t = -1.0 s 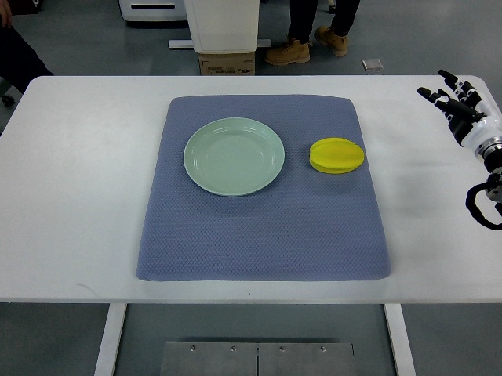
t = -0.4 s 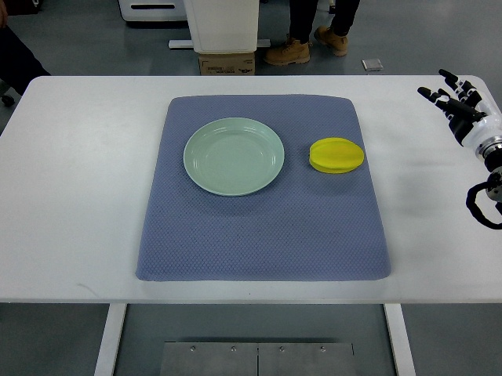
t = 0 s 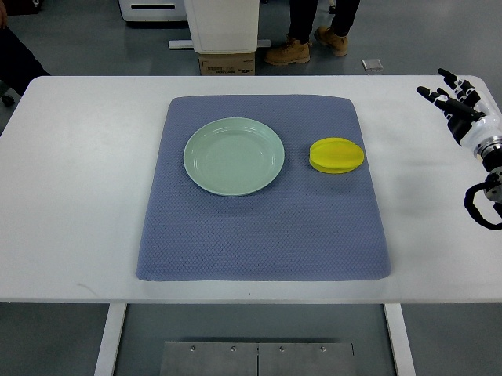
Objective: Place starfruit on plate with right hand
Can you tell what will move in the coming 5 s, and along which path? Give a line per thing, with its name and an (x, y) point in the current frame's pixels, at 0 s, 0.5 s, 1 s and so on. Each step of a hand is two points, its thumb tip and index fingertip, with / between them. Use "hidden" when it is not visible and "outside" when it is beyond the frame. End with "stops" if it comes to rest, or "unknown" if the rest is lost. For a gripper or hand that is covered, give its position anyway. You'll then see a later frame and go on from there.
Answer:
black and white robot hand: (417, 89)/(438, 70) (423, 86)/(445, 68) (424, 71)/(446, 53) (394, 81)/(412, 53) (367, 99)/(379, 60) (352, 142)/(352, 96) (339, 165)/(330, 119) (326, 176)/(315, 132) (332, 176)/(319, 139) (326, 170)/(316, 139) (323, 167)/(315, 136)

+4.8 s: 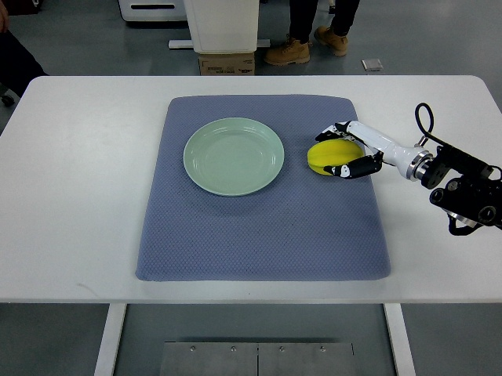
yellow starfruit: (335, 157) (334, 150) (336, 116) (343, 90) (296, 95) (247, 112) (232, 132) (238, 142) (245, 152) stops
black and white robot hand: (324, 169)/(316, 139) (322, 163)/(314, 132) (323, 128)/(316, 95) (330, 101)/(324, 65) (284, 106)/(276, 70) (235, 123)/(228, 87) (220, 141)/(215, 105) (228, 151)/(224, 112) (236, 161)/(233, 118) (266, 133)/(266, 88) (317, 114)/(324, 70)

